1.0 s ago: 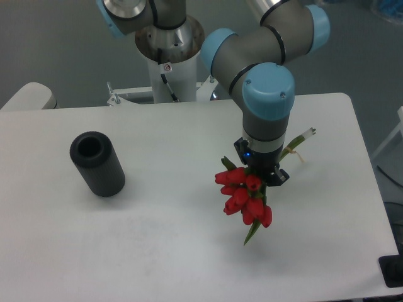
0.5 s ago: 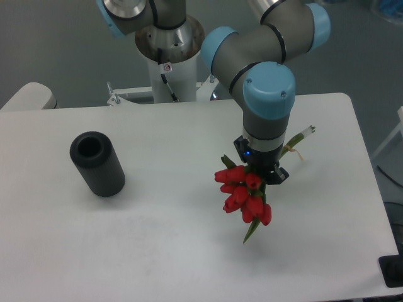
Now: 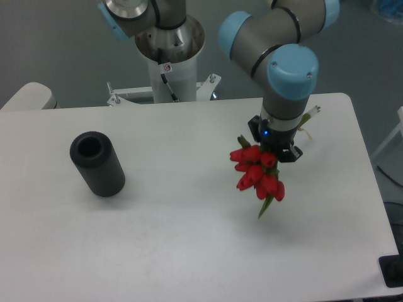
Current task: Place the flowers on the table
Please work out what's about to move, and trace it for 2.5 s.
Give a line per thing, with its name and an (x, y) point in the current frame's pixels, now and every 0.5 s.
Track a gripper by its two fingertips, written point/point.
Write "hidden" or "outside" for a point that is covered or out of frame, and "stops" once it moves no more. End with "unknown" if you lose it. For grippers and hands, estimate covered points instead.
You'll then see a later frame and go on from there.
red tulip bouquet: (269, 161) (240, 182) (212, 202) (188, 222) (181, 233) (181, 234)
gripper: (271, 157)/(271, 157) (252, 150)/(252, 150) (207, 186)/(207, 186) (192, 217)/(191, 215) (196, 240)/(175, 213) (211, 232)/(187, 206)

